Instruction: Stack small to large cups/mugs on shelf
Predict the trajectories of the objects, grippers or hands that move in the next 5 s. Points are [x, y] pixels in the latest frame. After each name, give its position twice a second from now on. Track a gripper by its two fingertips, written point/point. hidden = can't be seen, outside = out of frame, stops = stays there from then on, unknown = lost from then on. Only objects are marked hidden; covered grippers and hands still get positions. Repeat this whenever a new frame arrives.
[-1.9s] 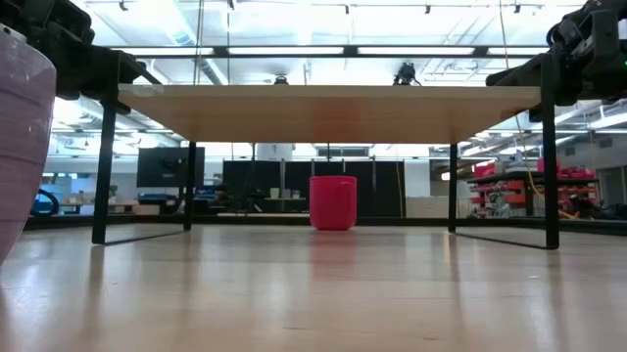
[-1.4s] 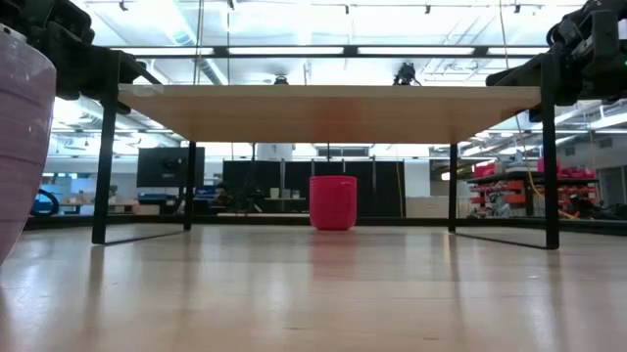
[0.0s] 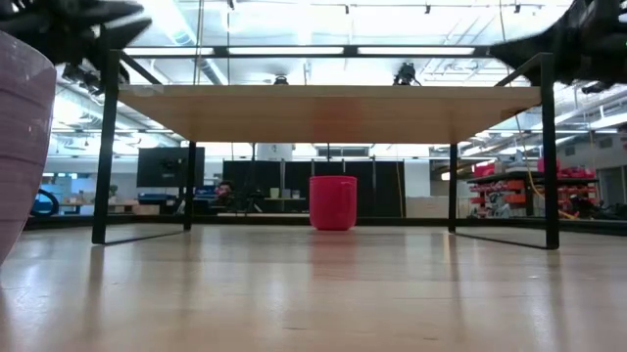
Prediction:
robot's left gripper: [151, 19]/[145, 8] outside outside outside outside [141, 4]/outside [142, 9]/[143, 2] [145, 23]/[145, 16] [145, 39]/[146, 33] [144, 48]/[145, 42] [143, 55]/[145, 49]
robot's right gripper: [491, 46]/[490, 47] outside outside outside outside outside outside [371, 41]/[375, 46] [353, 85]/[358, 89] [342, 131]/[348, 134] [344, 163]/[350, 164]

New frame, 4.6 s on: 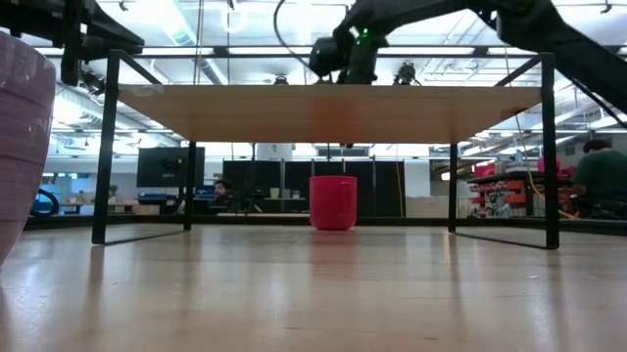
red plastic mug: [333, 202] [333, 202] [333, 202] [332, 202] [332, 203] [331, 203] [331, 203] [333, 198] [344, 168] [361, 110] [364, 31]
robot's right gripper: [341, 143]/[347, 145] [344, 166]/[350, 167] [348, 177]/[354, 178] [344, 190]/[350, 191] [342, 190]/[348, 191] [337, 180]/[343, 181] [343, 182]/[349, 183] [345, 182]/[346, 182] [343, 154]/[343, 154] [378, 91]/[378, 91] [388, 9]/[388, 9]

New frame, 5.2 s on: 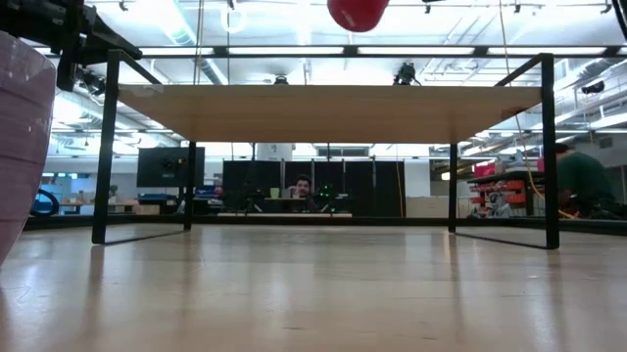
red plastic mug: [360, 0] [389, 32] [420, 59] [433, 63] stops
robot's right gripper: outside [406, 34]/[406, 34] [447, 53]/[447, 53] [457, 52]/[458, 52] [454, 56]/[454, 56] [451, 56]/[455, 58] [447, 47]/[455, 51] [461, 8]/[470, 16] outside outside outside

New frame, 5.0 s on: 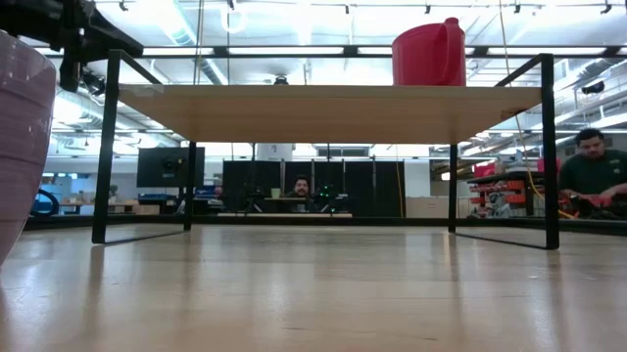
blue-grey cup: hidden hidden hidden hidden hidden hidden hidden [473, 7] [420, 24] [367, 41] [335, 51]
robot's left gripper: [144, 53]/[145, 50] [143, 57]/[143, 53] [143, 57]/[143, 53] [142, 59]/[142, 56] [142, 60]/[142, 58] [142, 60]/[142, 59] [141, 61]/[141, 61] [141, 64]/[141, 63] [143, 57]/[143, 57] [176, 10]/[176, 10] outside
robot's right gripper: outside outside outside outside outside outside outside outside outside [355, 48]/[355, 48] [354, 55]/[355, 55]

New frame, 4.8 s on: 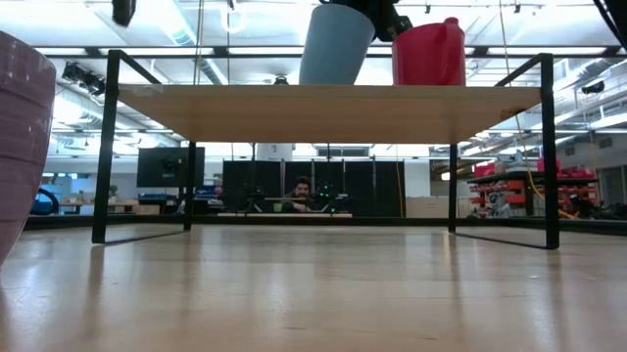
robot's left gripper: outside outside [271, 20]/[272, 18] [296, 45]/[297, 43] [300, 55]/[302, 52] [301, 58]/[303, 55] [294, 65]/[296, 62] [294, 65]/[296, 62] [289, 45]/[290, 43] outside outside
robot's right gripper: [355, 52]/[355, 52] [354, 57]/[354, 57] [354, 56]/[354, 57] [354, 55]/[354, 56] [353, 54]/[354, 55] [352, 52]/[354, 55] [350, 51]/[354, 56] [347, 32]/[351, 38] outside outside outside

